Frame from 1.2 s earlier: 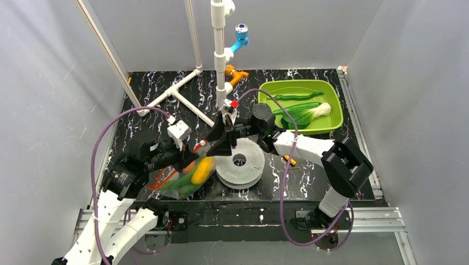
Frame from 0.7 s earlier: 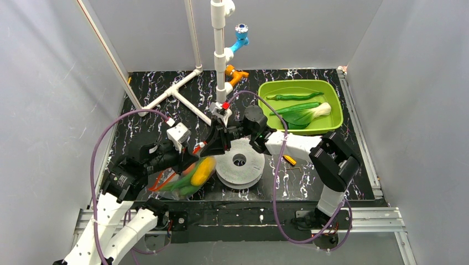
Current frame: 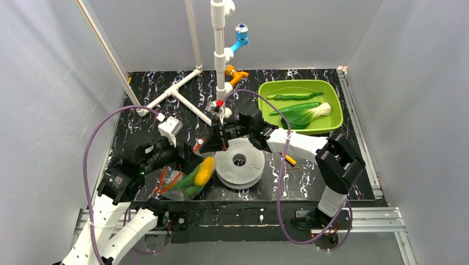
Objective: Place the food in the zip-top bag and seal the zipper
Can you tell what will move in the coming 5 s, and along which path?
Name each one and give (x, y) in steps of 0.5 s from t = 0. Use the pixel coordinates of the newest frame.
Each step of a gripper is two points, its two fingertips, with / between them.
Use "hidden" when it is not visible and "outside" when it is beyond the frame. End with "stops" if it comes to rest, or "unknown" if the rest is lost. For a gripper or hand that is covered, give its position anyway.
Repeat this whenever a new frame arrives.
clear zip-top bag with red zipper: (184, 175) (184, 175) (185, 175) (185, 176) (185, 176) (185, 174) (188, 167) (195, 158) stops
yellow toy vegetable: (204, 171) (205, 171) (204, 171) (204, 172) (204, 172) (204, 171) (206, 165) (209, 158) (212, 154) stops
round orange-red toy fruit: (188, 166) (189, 166) (189, 166) (189, 165) (188, 165) (188, 165) (189, 162) (191, 157) (193, 154) stops
green toy cucumber: (183, 182) (184, 182) (183, 182) (183, 182) (182, 182) (181, 181) (183, 176) (187, 168) (191, 164) (192, 166) (193, 169)
left gripper: (203, 157)/(190, 171) (202, 149)/(190, 165) (203, 144)/(196, 153) (204, 144)/(200, 148) (202, 146)/(199, 149) (200, 149)/(197, 152) (191, 154)/(189, 157) (180, 161)/(178, 164) (175, 167)/(171, 174) (187, 157)/(179, 169) (204, 139)/(199, 149)
right gripper: (201, 147)/(200, 152) (201, 148)/(200, 152) (201, 148)/(200, 152) (200, 149)/(199, 153) (199, 150)/(199, 154) (200, 147)/(200, 151) (205, 139)/(205, 142) (211, 129)/(211, 133) (214, 126)/(214, 129) (214, 128)/(214, 131) (213, 131)/(213, 133)

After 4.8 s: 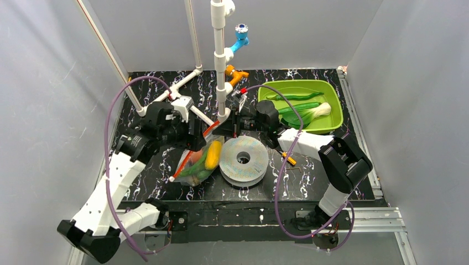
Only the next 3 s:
clear zip-top bag with red zipper: (197, 156) (197, 157) (186, 150) (162, 145) (174, 152) (178, 150) (178, 150)
yellow toy vegetable: (213, 155) (213, 155) (204, 149) (166, 133) hidden (185, 138) (185, 138)
round orange-red toy fruit: (196, 155) (196, 155) (187, 151) hidden (171, 143) stops
green toy cucumber: (193, 169) (193, 170) (180, 164) (161, 153) (180, 156) stops
left gripper: (205, 137)/(199, 150) (202, 143)/(199, 148) (181, 139)/(178, 143) (168, 133)/(164, 136) (190, 138)/(184, 139) (188, 131)/(171, 136) (157, 135)/(152, 164)
right gripper: (213, 130)/(213, 133) (213, 131)/(213, 134) (213, 132)/(215, 137) (239, 137)/(254, 147) (271, 137)/(281, 148) (310, 151)/(325, 157) (338, 136)/(338, 159)

